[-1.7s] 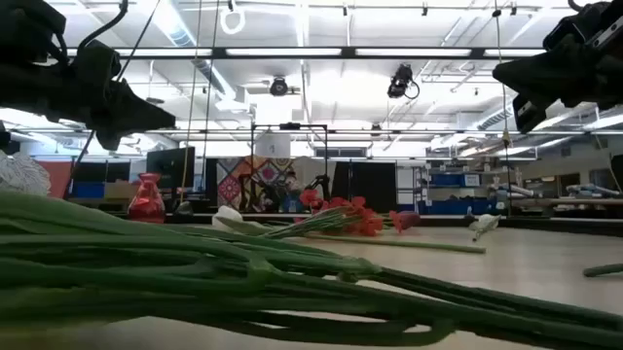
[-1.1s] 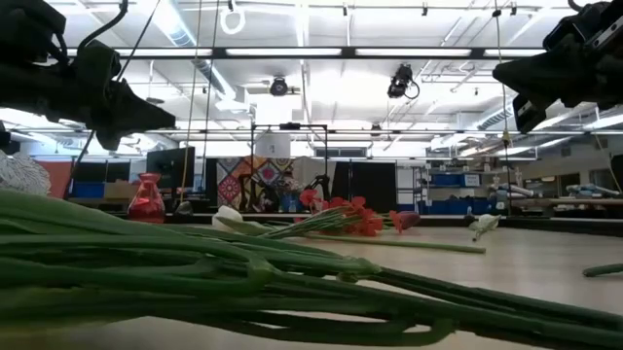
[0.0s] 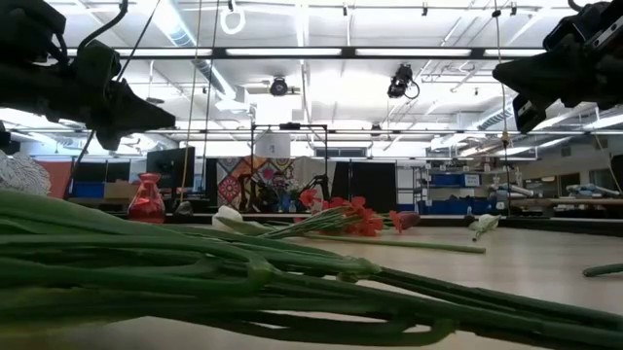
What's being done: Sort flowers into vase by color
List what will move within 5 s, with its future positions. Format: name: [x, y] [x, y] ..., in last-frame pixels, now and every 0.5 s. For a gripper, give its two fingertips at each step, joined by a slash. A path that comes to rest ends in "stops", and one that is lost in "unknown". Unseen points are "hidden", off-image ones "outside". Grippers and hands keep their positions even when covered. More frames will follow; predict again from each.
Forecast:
white tulip: [484, 227] [484, 227] [484, 227] [484, 227] [484, 227] [484, 227] [484, 227] [484, 227] [483, 227] [482, 227] [457, 192]
robot's left gripper: [173, 123]/[173, 121] [173, 123]/[173, 121] [173, 123]/[173, 121] [175, 114]/[175, 111] [176, 104]/[176, 100] [175, 105]/[175, 101] [180, 114]/[180, 104] [198, 100]/[201, 80] [209, 99]/[211, 81] [212, 124]/[215, 109] [216, 117]/[220, 102]
robot's right gripper: [494, 72]/[491, 76] [494, 72]/[491, 76] [494, 72]/[491, 76] [481, 63]/[480, 68] [478, 113]/[478, 117] [466, 125]/[468, 129] [480, 179]/[495, 193] [488, 181]/[512, 187] [474, 225]/[492, 228] [483, 238]/[491, 239] [466, 225]/[467, 225]

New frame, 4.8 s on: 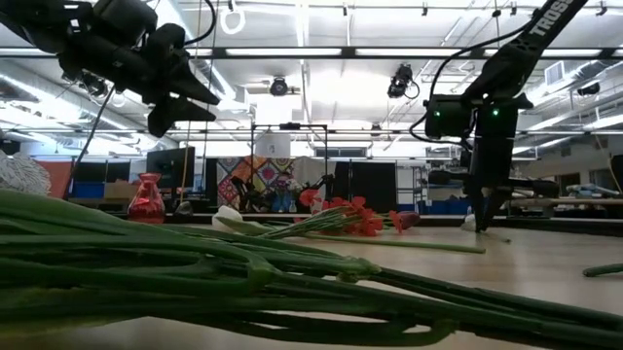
white tulip: [481, 227] [420, 138] [360, 49] [304, 15] [287, 12] [287, 12] [286, 17] [257, 22] [229, 21] [215, 29] [201, 44]
robot's left gripper: [216, 117]/[219, 102] [223, 103]/[227, 85] [241, 53]/[237, 23] [267, 32]/[264, 1] [281, 9]/outside [287, 3]/outside [287, 1]/[287, 0] [255, 4]/[255, 4] outside [224, 9]/[224, 9] [213, 19]/[213, 18]
robot's right gripper: [484, 239]/[485, 240] [415, 173]/[416, 173] [353, 58]/[353, 58] outside outside outside outside outside/[304, 3] outside outside outside

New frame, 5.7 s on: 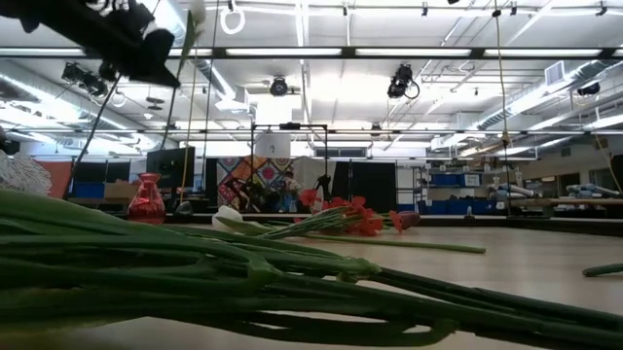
white tulip: [182, 66] [172, 74] [161, 98] [154, 120] [149, 134] [145, 146] stops
robot's left gripper: [179, 84]/[179, 84] [167, 76]/[167, 76] [163, 112]/[163, 112] [142, 126]/[153, 124] [124, 112]/[142, 108] [151, 44]/[156, 30] outside [242, 68]/[249, 49] [191, 109]/[206, 97] [185, 115]/[201, 104] [169, 120]/[185, 111]
robot's right gripper: outside outside outside outside outside outside outside outside [315, 117]/[319, 123] [262, 188]/[273, 193] [269, 243]/[280, 242]

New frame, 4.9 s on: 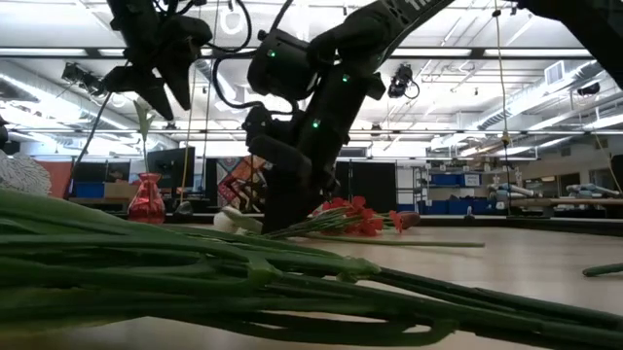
white tulip: [324, 233] [321, 173] [318, 112] [314, 60] [309, 42] [303, 25] [275, 25] [232, 26] [230, 33] [229, 41] [212, 57]
red flower bunch: [333, 219] [351, 220] [369, 221] [384, 222] stops
robot's left gripper: [171, 120]/[187, 110] [164, 121]/[180, 111] [162, 104]/[175, 92] [257, 46]/[262, 27] [300, 24]/[304, 3] [303, 8]/[304, 2] outside outside [236, 6]/[236, 6] [231, 29]/[232, 29] [253, 60]/[253, 60]
robot's right gripper: [267, 239]/[280, 239] [268, 222]/[270, 222] [285, 105]/[286, 106] [304, 23]/[304, 24] outside outside outside/[311, 13] outside outside/[428, 10] outside/[425, 5] outside/[424, 4]

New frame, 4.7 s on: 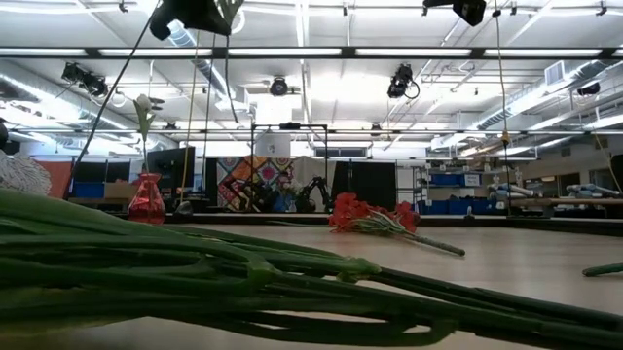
white tulip: [229, 44] [204, 64] [180, 84] [159, 94] [152, 111] [149, 126] [142, 136] [126, 139] [117, 139] stops
robot's left gripper: [231, 34]/[231, 34] [245, 65]/[245, 65] [186, 88]/[186, 88] [160, 80]/[160, 80] [159, 94]/[159, 94] [139, 113]/[149, 112] [125, 109]/[146, 107] [95, 83]/[118, 82] [92, 84]/[115, 80] [137, 95]/[155, 80] [164, 135]/[180, 116]
robot's right gripper: outside/[424, 4] outside/[424, 3] outside/[412, 2] [385, 8]/[387, 20] [385, 3]/[388, 15] outside/[382, 9] [386, 28]/[390, 39] [421, 71]/[427, 79] [425, 68]/[431, 77] [424, 69]/[431, 77] [448, 95]/[458, 103]

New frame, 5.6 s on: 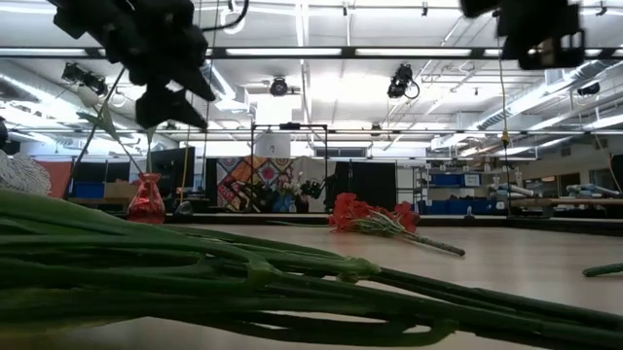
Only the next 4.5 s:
red flower bunch: [611, 268] [611, 268] [611, 268] [611, 268] [611, 268] [607, 263] [602, 257] [588, 233] [538, 137] [487, 41]
robot's left gripper: [207, 125]/[213, 98] [228, 102]/[218, 66] [233, 53]/[234, 3] [234, 14]/outside [203, 12]/outside [172, 67]/[174, 32] [163, 78]/[165, 47] [174, 103]/[180, 80] [225, 111]/[227, 95] [309, 36]/[312, 31]
robot's right gripper: [499, 37]/[504, 57] outside outside outside outside outside outside outside [485, 175]/[486, 177] [397, 48]/[399, 53]

